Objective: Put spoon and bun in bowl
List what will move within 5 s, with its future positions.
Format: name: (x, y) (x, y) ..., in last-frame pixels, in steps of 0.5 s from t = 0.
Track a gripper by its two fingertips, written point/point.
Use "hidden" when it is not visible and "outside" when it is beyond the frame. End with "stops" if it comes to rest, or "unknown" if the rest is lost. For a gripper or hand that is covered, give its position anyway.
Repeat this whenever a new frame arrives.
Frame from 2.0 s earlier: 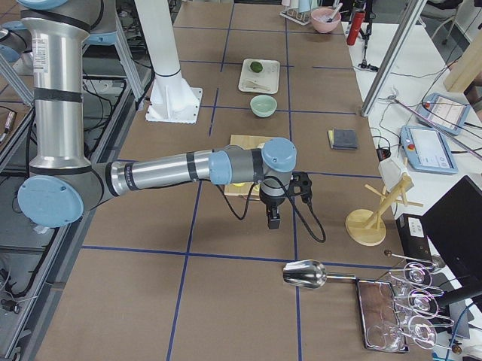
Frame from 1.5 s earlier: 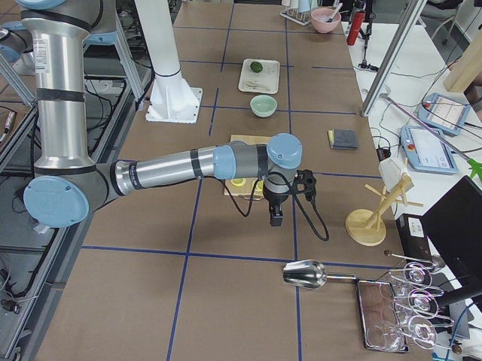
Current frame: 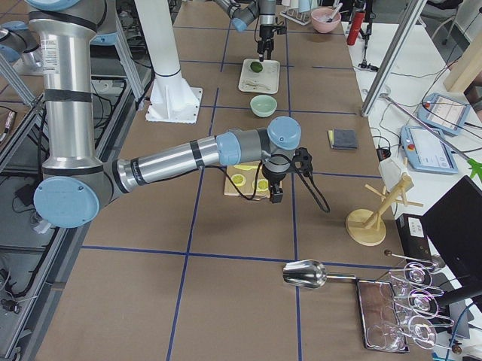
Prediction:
white spoon: (255, 84) (255, 84) (255, 84) (255, 84) (255, 84) (256, 84) (260, 86) (263, 87) (265, 94) (267, 101) (269, 109)
robot's left gripper: (268, 60)/(261, 62) (264, 78)/(258, 82) (266, 82)/(259, 88) (265, 84)/(259, 89) (263, 86)/(258, 90) (260, 86)/(259, 87) (267, 80)/(266, 81) (269, 91)/(269, 92) (266, 99)/(266, 100) (271, 97)/(268, 101) (274, 90)/(269, 95)
robot's right gripper: (267, 176)/(272, 199) (266, 177)/(271, 200) (265, 178)/(271, 201) (265, 179)/(270, 202) (265, 180)/(270, 202) (265, 179)/(270, 202) (265, 178)/(270, 201) (266, 177)/(271, 200) (266, 177)/(271, 200) (266, 178)/(271, 201) (269, 165)/(272, 187)

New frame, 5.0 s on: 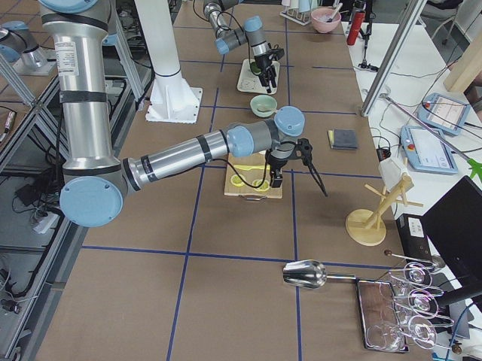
white bun: (263, 148) (263, 148) (263, 148) (263, 148) (264, 148) (265, 145) (270, 121) (266, 110) (262, 101) (260, 104) (258, 105)
robot's left gripper: (274, 89)/(270, 94) (282, 64)/(276, 70) (284, 58)/(277, 64) (283, 59)/(277, 65) (283, 59)/(277, 65) (284, 58)/(277, 65) (286, 48)/(280, 54) (286, 39)/(279, 46) (286, 40)/(279, 46) (285, 40)/(278, 46) (288, 28)/(281, 34)
robot's right gripper: (269, 164)/(272, 185) (268, 144)/(267, 161) (264, 131)/(261, 146) (261, 137)/(259, 151) (262, 142)/(260, 154) (265, 143)/(264, 145) (268, 116)/(267, 118) (258, 100)/(258, 102) (261, 99)/(260, 101) (263, 94)/(260, 104) (268, 96)/(264, 111)

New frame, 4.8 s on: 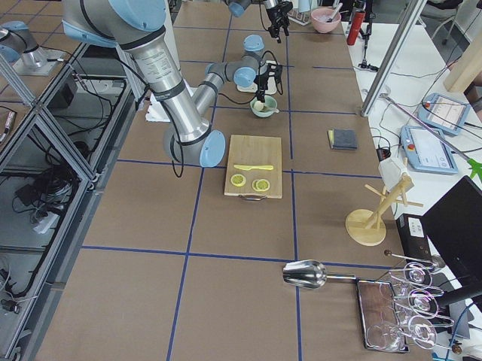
robot's left gripper: (286, 37)/(279, 44) (289, 14)/(282, 20) outside outside outside outside outside outside stops
robot's right gripper: (266, 92)/(263, 103) (271, 112)/(267, 128) (271, 161)/(272, 181) (260, 206)/(266, 231) (260, 207)/(266, 232) (258, 209)/(264, 233) (257, 212)/(262, 236) (258, 214)/(262, 238) (262, 217)/(264, 241) (265, 218)/(266, 242) (266, 218)/(267, 242)

